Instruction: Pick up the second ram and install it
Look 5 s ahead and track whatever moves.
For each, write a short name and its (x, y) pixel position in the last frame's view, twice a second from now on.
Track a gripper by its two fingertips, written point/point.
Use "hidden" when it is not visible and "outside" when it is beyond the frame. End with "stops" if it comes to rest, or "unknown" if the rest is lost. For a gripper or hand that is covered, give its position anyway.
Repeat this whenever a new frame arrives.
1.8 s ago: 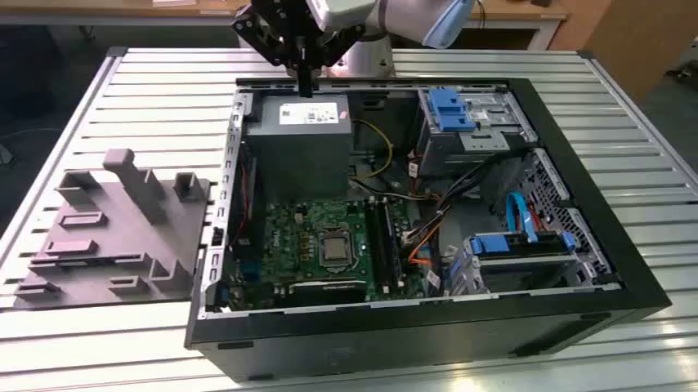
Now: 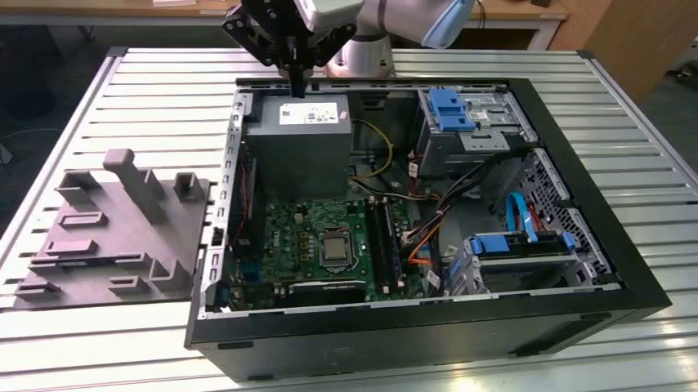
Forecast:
gripper: (304, 103)/(304, 103) (299, 103)/(299, 103) (294, 103)/(294, 103) (287, 104)/(287, 104) (281, 104)/(281, 104) (276, 104)/(275, 104) (270, 105)/(270, 105) (265, 105)/(264, 105) (259, 105)/(259, 105) (253, 105)/(253, 105) (245, 106)/(245, 106)

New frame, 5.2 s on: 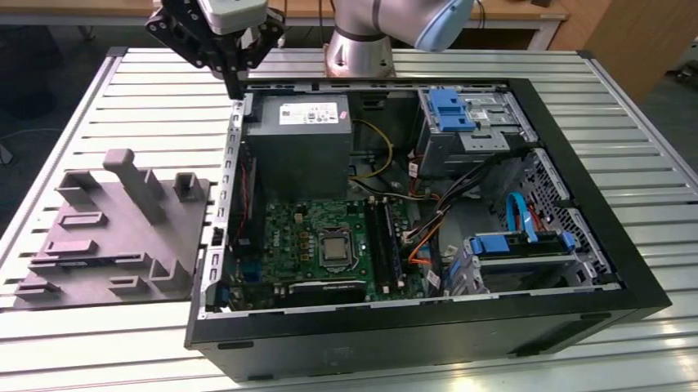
gripper: (242, 106)/(242, 106) (232, 106)/(232, 106) (223, 106)/(223, 106) (212, 107)/(211, 107) (199, 107)/(199, 107) (187, 108)/(186, 108) (175, 108)/(175, 108) (165, 109)/(165, 109) (154, 110)/(153, 110) (140, 110)/(140, 110) (128, 111)/(128, 111)

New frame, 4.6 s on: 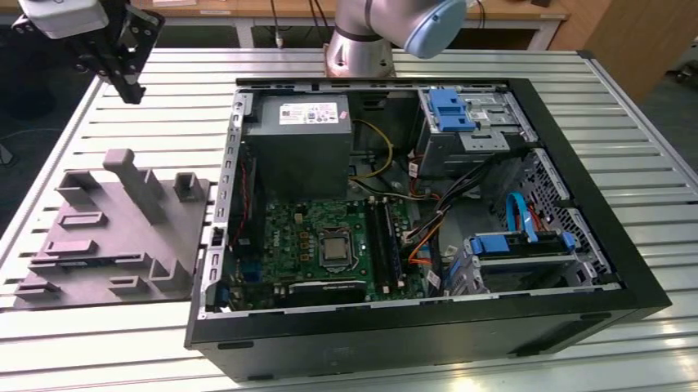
gripper: (138, 110)/(138, 110) (126, 111)/(125, 111) (111, 111)/(111, 111) (99, 112)/(99, 112) (88, 113)/(88, 113) (79, 115)/(79, 115) (72, 116)/(71, 116) (64, 118)/(64, 118) (59, 123)/(59, 123) (54, 130)/(53, 130) (49, 136)/(49, 136)

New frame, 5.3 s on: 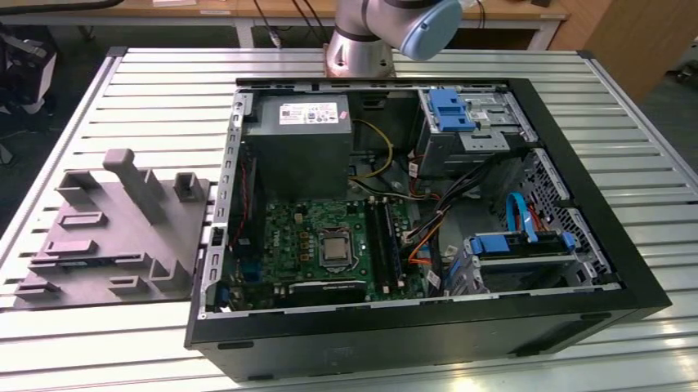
gripper: (47, 139)/(47, 139) (42, 145)/(42, 145) (39, 154)/(39, 154) (37, 163)/(37, 163) (37, 172)/(37, 172) (38, 182)/(38, 182) (39, 190)/(39, 190) (40, 198)/(40, 198) (42, 205)/(42, 205) (46, 210)/(46, 210) (49, 214)/(49, 214)

